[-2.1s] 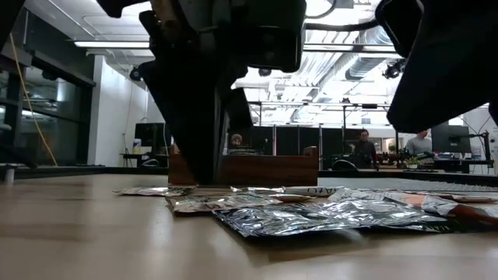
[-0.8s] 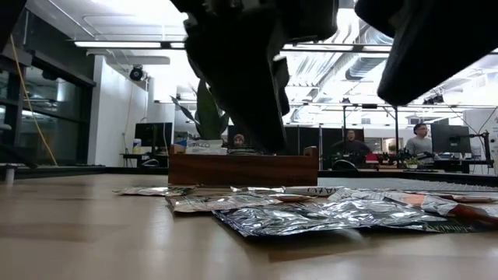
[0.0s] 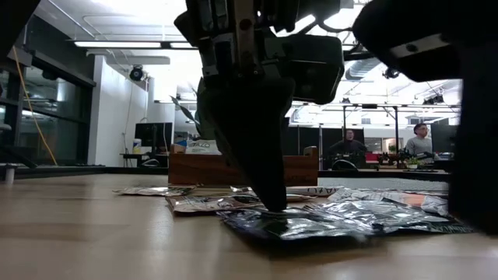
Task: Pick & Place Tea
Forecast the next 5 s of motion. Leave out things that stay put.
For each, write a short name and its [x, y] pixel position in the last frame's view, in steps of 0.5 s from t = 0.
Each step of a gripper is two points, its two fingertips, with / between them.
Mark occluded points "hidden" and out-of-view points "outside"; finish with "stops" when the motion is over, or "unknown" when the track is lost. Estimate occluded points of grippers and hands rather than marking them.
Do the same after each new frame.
black foil tea packet: [296, 222] [311, 222] [321, 223] [322, 223] [324, 222] [328, 212] [336, 167] [343, 122] [335, 89] [294, 78] [257, 79]
robot's left gripper: [280, 161]/[280, 161] [294, 174]/[294, 174] [297, 177]/[297, 177] [296, 173]/[296, 172] [298, 170]/[298, 170] [298, 166]/[298, 166] [303, 107]/[303, 107] [283, 92]/[283, 92] [225, 105]/[225, 105] [192, 106]/[192, 106] [208, 74]/[208, 74]
robot's right gripper: outside [430, 208]/[357, 180] outside/[361, 237] [369, 272]/[340, 242] [353, 275]/[330, 248] [349, 268]/[348, 267] [344, 221]/[344, 221] [332, 70]/[332, 70] [339, 51]/[339, 51] [291, 26]/[291, 26] [252, 54]/[252, 54]

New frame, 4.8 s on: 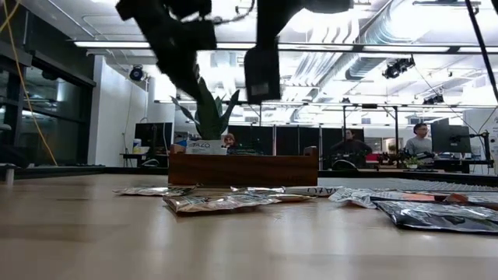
black foil tea packet: [262, 75] [250, 86] [243, 85] [256, 77] [274, 41] [297, 13] [301, 0] [304, 0] hidden hidden hidden
robot's left gripper: [205, 87]/[205, 87] [200, 65]/[200, 65] [202, 65]/[202, 65] [211, 60]/[211, 56] [234, 51]/[235, 32] [255, 21]/outside outside outside outside outside outside
robot's right gripper: [263, 47]/[263, 47] [248, 64]/[248, 64] [242, 64]/[242, 64] [254, 53]/[254, 53] [271, 12]/[271, 12] outside outside outside outside outside outside

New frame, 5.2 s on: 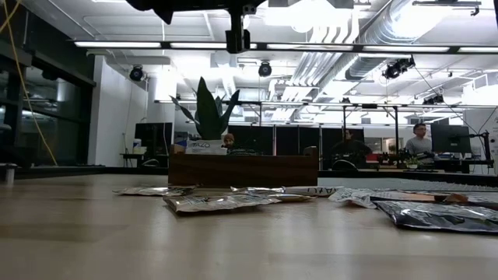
robot's right gripper: outside outside outside outside outside outside outside outside outside outside [270, 31]/[270, 31]

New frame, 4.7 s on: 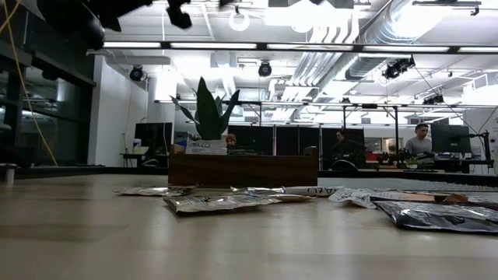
black foil tea packet: hidden hidden [273, 90] [257, 99] [246, 119] [244, 130] [244, 131] [244, 132] [245, 133] [246, 133] hidden
robot's left gripper: outside outside outside outside outside outside outside outside [145, 3]/outside [145, 3]/outside [131, 37]/[129, 6]
robot's right gripper: outside [279, 49]/[279, 49] [285, 84]/[285, 84] [267, 94]/[267, 94] [270, 127]/[270, 127] [259, 130]/[259, 130] [258, 130]/[258, 130] [259, 130]/[259, 130] [262, 129]/[262, 129] [262, 129]/[262, 130] [261, 116]/[261, 118]

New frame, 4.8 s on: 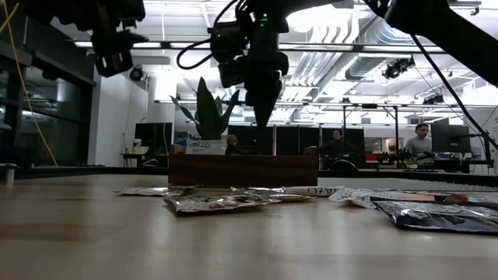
tan tea packet: [155, 191] [155, 191] [155, 191] [155, 191] [155, 191] [156, 187] [161, 183] [164, 184] [165, 184] [164, 183] [168, 167]
robot's left gripper: [145, 15]/outside [121, 61]/[119, 33] [111, 115]/[110, 87] [127, 133]/[124, 114] [129, 136]/[123, 119] [130, 159]/[121, 147] [135, 169]/[130, 157] [138, 170]/[133, 159] [141, 169]/[136, 158] [140, 169]/[136, 158] [127, 151]/[120, 134]
robot's right gripper: [262, 128]/[261, 131] [250, 102]/[250, 103] [235, 90]/[235, 90] [247, 60]/[247, 60] [284, 26]/[284, 26] [258, 51]/[258, 51] [203, 105]/[209, 116] [185, 121]/[208, 154] [180, 151]/[200, 177] [191, 166]/[192, 167] [190, 165]/[190, 165]

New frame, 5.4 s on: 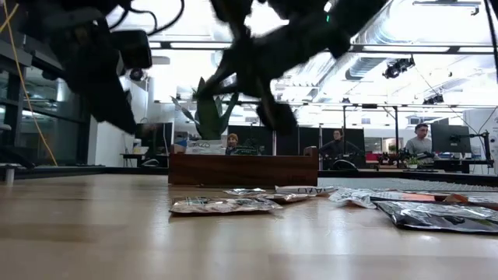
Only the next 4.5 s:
tan tea packet: [181, 104] [249, 13] [274, 25] [275, 60] [276, 91] [277, 112] [279, 124] [287, 145] [288, 155] hidden
robot's left gripper: [133, 108]/[129, 90] [141, 79]/[138, 58] [141, 79]/[139, 57] [140, 80]/[138, 58] [140, 80]/[138, 58] [139, 81]/[138, 60] [135, 85]/[134, 64] [136, 86]/[136, 65] [136, 86]/[136, 65] [140, 93]/[140, 71]
robot's right gripper: [193, 88]/[193, 88] [269, 3]/[269, 3] outside [279, 58]/[279, 58] [283, 74]/[283, 74] [282, 105]/[282, 105] [285, 111]/[285, 111] [290, 133]/[290, 133] [296, 137]/[294, 138] [286, 98]/[283, 108]

